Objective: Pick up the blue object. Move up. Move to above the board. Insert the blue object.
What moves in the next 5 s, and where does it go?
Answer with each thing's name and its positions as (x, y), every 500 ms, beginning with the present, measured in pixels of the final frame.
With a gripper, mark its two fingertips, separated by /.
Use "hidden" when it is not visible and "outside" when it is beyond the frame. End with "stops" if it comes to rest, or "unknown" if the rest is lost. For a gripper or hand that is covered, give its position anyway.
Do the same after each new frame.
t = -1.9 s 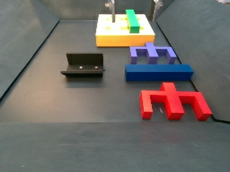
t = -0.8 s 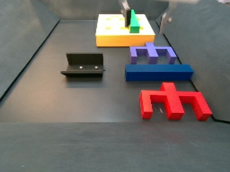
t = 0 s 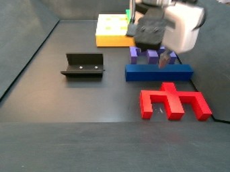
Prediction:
blue rectangular bar: (159, 73) (159, 73) (159, 73) (159, 73) (159, 72) (159, 72) (159, 71) (163, 57) (171, 31) hidden hidden
gripper: (143, 51)/(160, 64) (152, 58)/(162, 74) (156, 62)/(163, 78) (156, 63)/(162, 79) (158, 66)/(161, 74) (157, 66)/(160, 74) (157, 65)/(160, 72) (161, 54)/(165, 61) (173, 13)/(178, 19) outside outside

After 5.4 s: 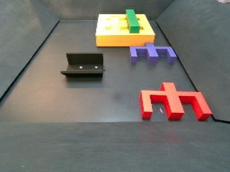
blue rectangular bar: hidden hidden hidden hidden hidden hidden (113, 8) (115, 18) (116, 20) stops
gripper: outside outside outside outside outside outside (109, 4)/(118, 5) (109, 15)/(118, 15) (111, 17)/(119, 17) (111, 18)/(119, 19) (111, 19)/(119, 19)

